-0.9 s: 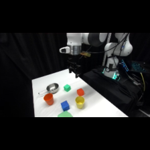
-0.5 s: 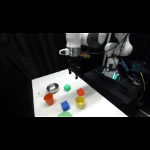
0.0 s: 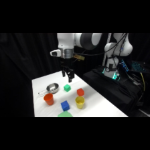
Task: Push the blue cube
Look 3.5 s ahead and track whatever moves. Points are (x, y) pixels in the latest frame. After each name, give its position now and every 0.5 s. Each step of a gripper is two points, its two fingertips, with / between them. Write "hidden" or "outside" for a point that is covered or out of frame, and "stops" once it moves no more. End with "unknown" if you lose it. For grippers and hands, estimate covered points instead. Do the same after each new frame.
robot gripper: (64, 76)/(70, 82) (58, 82)/(62, 87) (60, 90)/(62, 92) (61, 97)/(62, 97) (62, 100)/(63, 101) (61, 97)/(63, 99) (60, 94)/(63, 97) (59, 92)/(63, 96)

